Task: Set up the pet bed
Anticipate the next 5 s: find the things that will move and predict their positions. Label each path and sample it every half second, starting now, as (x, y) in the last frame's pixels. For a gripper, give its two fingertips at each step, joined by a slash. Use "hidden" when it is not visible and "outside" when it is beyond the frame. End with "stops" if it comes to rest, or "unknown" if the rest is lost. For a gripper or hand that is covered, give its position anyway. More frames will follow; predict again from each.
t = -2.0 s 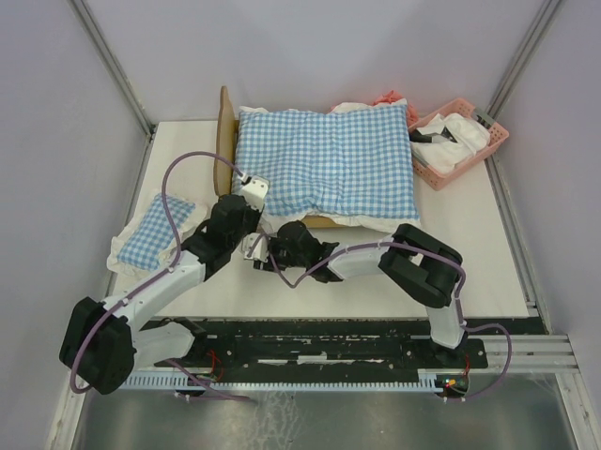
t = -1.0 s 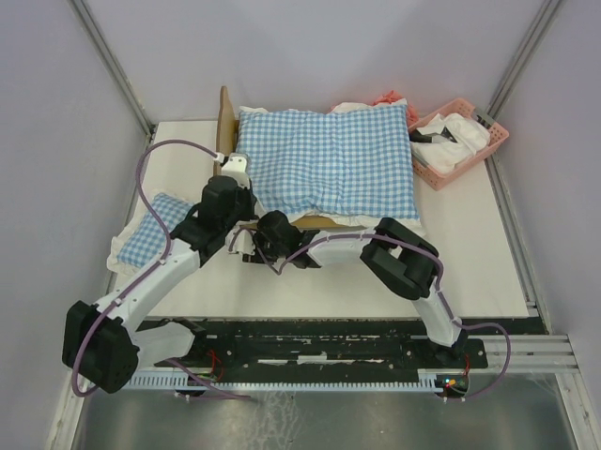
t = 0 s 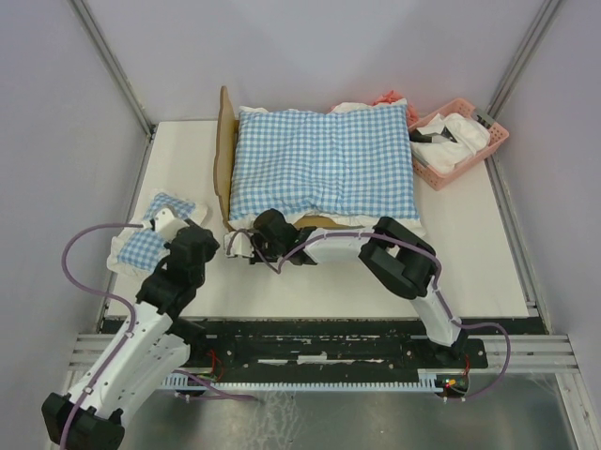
robot's left gripper: (203, 235)/(208, 231) (233, 255)/(239, 251) (239, 253)/(246, 250) (242, 251)/(252, 248) (244, 248)/(254, 244) (242, 250)/(251, 246) (246, 247)/(256, 244) (245, 253)/(245, 253) (237, 258)/(237, 258) (239, 255)/(239, 255) (234, 263)/(235, 261)
robot's right gripper: (255, 252)/(255, 252) (256, 240)/(256, 240) (256, 242)/(256, 242) (252, 237)/(252, 237) (253, 240)/(253, 240) (253, 239)/(253, 239) (254, 239)/(254, 239) (263, 224)/(263, 224) (268, 223)/(268, 223) (272, 239)/(272, 239) (271, 239)/(271, 239)

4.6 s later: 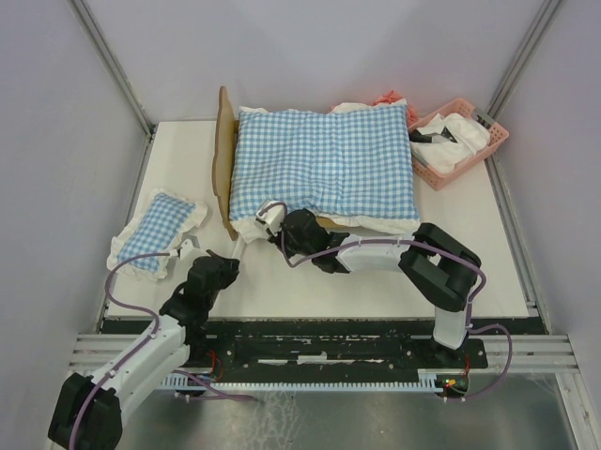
robot's left gripper: (236, 261)/(236, 261) (229, 260)/(233, 255) (241, 249)/(244, 247) (238, 249)/(245, 245) (235, 247)/(244, 240) (238, 247)/(244, 241) (244, 245)/(249, 239) (246, 243)/(246, 243) (246, 244)/(246, 244) (247, 245)/(247, 245) (244, 241)/(244, 241)
robot's right gripper: (275, 238)/(275, 238) (265, 239)/(265, 239) (251, 236)/(251, 236) (249, 240)/(249, 240) (247, 247)/(247, 247) (246, 247)/(246, 247) (246, 251)/(246, 251) (246, 251)/(246, 251) (267, 241)/(270, 234) (266, 252)/(262, 243) (254, 251)/(250, 242)

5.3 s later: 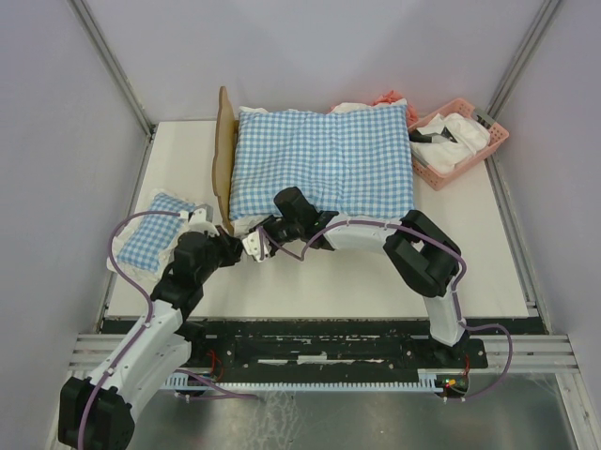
robot's left gripper: (244, 241)/(244, 241) (244, 243)/(244, 243) (245, 242)/(245, 242) (234, 241)/(237, 240) (225, 233)/(231, 230) (237, 228)/(244, 225) (239, 218)/(239, 218) (239, 214)/(239, 214) (239, 215)/(239, 215) (228, 229)/(231, 227) (234, 238)/(236, 236)
robot's right gripper: (250, 245)/(246, 236) (248, 244)/(244, 236) (247, 247)/(244, 241) (244, 241)/(244, 241) (249, 235)/(249, 235) (249, 233)/(249, 233) (248, 239)/(248, 239) (256, 233)/(256, 233) (259, 227)/(259, 227) (251, 223)/(251, 223) (252, 224)/(252, 224)

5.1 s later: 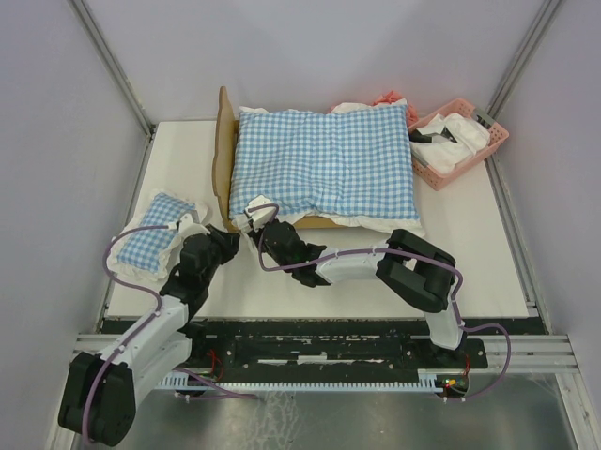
robot's left gripper: (234, 236)/(236, 235) (239, 228)/(241, 227) (239, 230)/(242, 229) (242, 227)/(242, 227) (240, 229)/(241, 229) (239, 230)/(243, 229) (242, 228)/(242, 228) (240, 227)/(240, 227) (238, 230)/(242, 229) (240, 229)/(243, 228) (243, 227)/(243, 227)

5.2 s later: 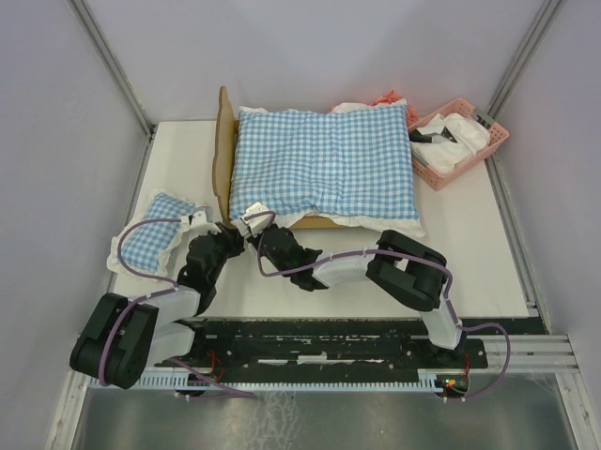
robot's left gripper: (243, 228)/(243, 228) (241, 230)/(241, 230) (240, 231)/(240, 231) (240, 229)/(240, 229) (241, 230)/(241, 230) (240, 234)/(240, 234) (240, 236)/(240, 236) (240, 235)/(240, 235) (238, 238)/(239, 237) (225, 245)/(229, 238) (227, 238)/(230, 229)
robot's right gripper: (253, 227)/(253, 227) (252, 227)/(252, 227) (249, 228)/(249, 228) (243, 229)/(243, 229) (244, 234)/(244, 234) (248, 231)/(248, 231) (242, 234)/(242, 234) (244, 236)/(244, 236) (241, 239)/(241, 239) stops

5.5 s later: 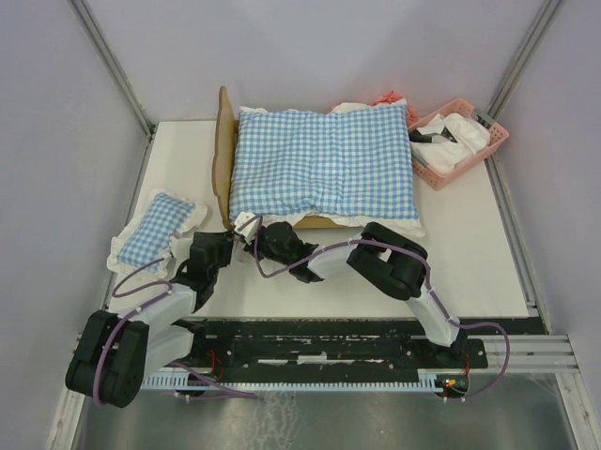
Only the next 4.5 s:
robot's left gripper: (230, 241)/(231, 232) (232, 240)/(233, 231) (233, 235)/(233, 235) (227, 235)/(227, 235) (225, 237)/(225, 237) (221, 245)/(221, 238) (221, 246)/(220, 237) (222, 244)/(220, 234) stops

